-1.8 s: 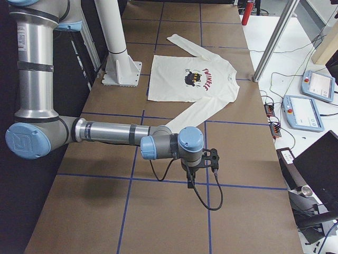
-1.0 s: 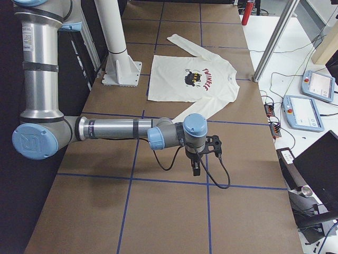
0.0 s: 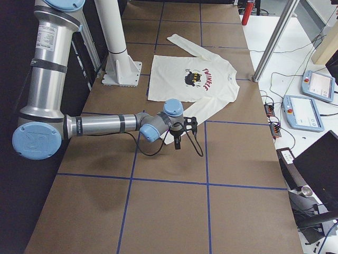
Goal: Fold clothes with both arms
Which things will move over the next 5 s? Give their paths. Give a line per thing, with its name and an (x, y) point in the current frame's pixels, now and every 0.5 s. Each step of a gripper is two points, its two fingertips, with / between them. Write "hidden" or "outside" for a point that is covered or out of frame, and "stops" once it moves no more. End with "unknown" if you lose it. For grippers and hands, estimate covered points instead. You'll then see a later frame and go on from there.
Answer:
robot's right gripper: (179, 133)/(180, 147) (171, 128)/(172, 142) (166, 130)/(165, 142) (164, 133)/(163, 145) (163, 135)/(163, 141) (165, 134)/(165, 134) (176, 122)/(176, 123) (201, 90)/(201, 90) (211, 60)/(211, 60) (205, 48)/(205, 48) (197, 47)/(197, 48)

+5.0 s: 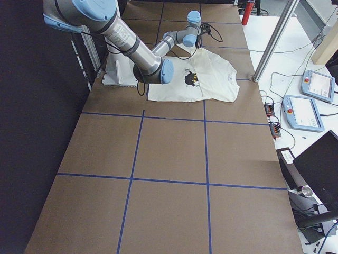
robot's left gripper: outside outside (191, 7)/(191, 11) (181, 27)/(184, 31) (174, 33)/(177, 37) (170, 34)/(174, 39) (170, 35)/(173, 39) (171, 36)/(173, 39) (171, 38)/(172, 38) (171, 38)/(172, 38) (182, 36)/(182, 36)
robot's right gripper: (197, 47)/(197, 48) (196, 44)/(199, 53) (203, 51)/(205, 60) (211, 74)/(214, 84) (215, 88)/(219, 99) (216, 88)/(219, 99) (216, 87)/(219, 98) (216, 87)/(219, 98) (216, 87)/(219, 98) (214, 90)/(217, 101) (208, 101)/(211, 113)

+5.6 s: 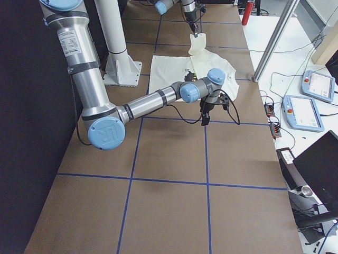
robot's left gripper: (196, 38)/(197, 38) (205, 57)/(206, 57) (201, 81)/(201, 81) (192, 85)/(195, 89) (187, 72)/(188, 78) (183, 52)/(182, 59) (181, 38)/(179, 45) (180, 37)/(178, 44) (181, 37)/(178, 44) (180, 38)/(178, 44) (174, 40)/(174, 46)
robot's right gripper: (202, 112)/(203, 125) (202, 112)/(203, 125) (202, 112)/(203, 125) (201, 109)/(202, 122) (194, 96)/(194, 108) (179, 85)/(177, 96) (158, 91)/(156, 101) (152, 95)/(150, 105) (151, 97)/(150, 103) (151, 99)/(151, 99) (150, 94)/(150, 94)

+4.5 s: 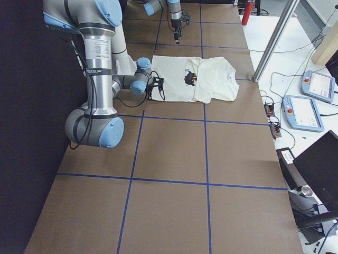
white long-sleeved shirt: (193, 79) (193, 79) (193, 78) (194, 78) (194, 78) (194, 78) (194, 78) (190, 78) (185, 78) (183, 78) (188, 78)
robot's left gripper: (180, 38)/(178, 44) (174, 40)/(174, 46) (158, 49)/(160, 55) (155, 52)/(156, 58) (155, 54)/(156, 59) (156, 56)/(156, 57) (155, 54)/(155, 54) (151, 46)/(151, 47) (143, 42)/(143, 42) (151, 40)/(151, 40) (169, 39)/(169, 39)
robot's right gripper: (151, 99)/(151, 99) (150, 94)/(150, 94) (151, 90)/(151, 91) (152, 90)/(152, 90) (152, 89)/(152, 89) (152, 89)/(152, 89) (153, 87)/(153, 87) (144, 82)/(144, 82) (136, 78)/(136, 78) (149, 76)/(149, 76) (174, 78)/(174, 79)

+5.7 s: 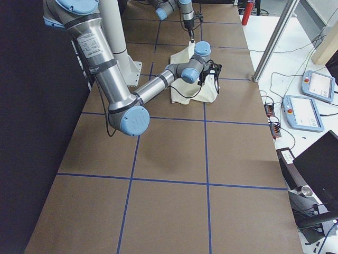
white long-sleeved shirt: (194, 77) (196, 78) (197, 79) (197, 80) (197, 80) (197, 80) (197, 80) (197, 80) (197, 80) (189, 85) (171, 90)
robot's left gripper: (193, 43)/(193, 43) (204, 49)/(204, 49) (206, 50)/(206, 50) (206, 49)/(207, 51) (203, 44)/(206, 50) (199, 42)/(202, 47) stops
robot's right gripper: (203, 84)/(203, 84) (214, 89)/(214, 89) (216, 89)/(216, 89) (215, 91)/(215, 92) (209, 90)/(207, 99) (189, 89)/(187, 100) (182, 93)/(180, 103) (179, 100)/(179, 105) (178, 102)/(178, 102) (167, 101)/(167, 101) (138, 100)/(138, 100)

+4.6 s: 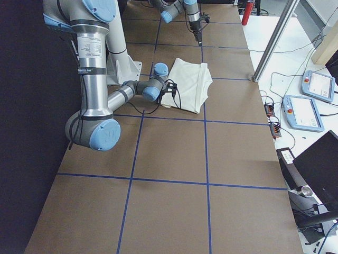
white long-sleeved shirt: (187, 86) (166, 91) (158, 93) (158, 93) (158, 93) (158, 93) (158, 93) (164, 91) (174, 87) (185, 82) (191, 80)
robot's left gripper: (198, 42)/(200, 47) (198, 42)/(200, 46) (193, 45)/(196, 50) (173, 57)/(177, 62) (167, 63)/(172, 68) (170, 63)/(173, 68) (172, 65)/(174, 67) (178, 64)/(178, 64) (193, 61)/(193, 62) (211, 61)/(211, 61) (222, 66)/(222, 66)
robot's right gripper: (160, 102)/(160, 102) (131, 97)/(131, 97) (128, 89)/(127, 93) (158, 76)/(154, 87) (171, 72)/(167, 84) (172, 73)/(169, 85) stops

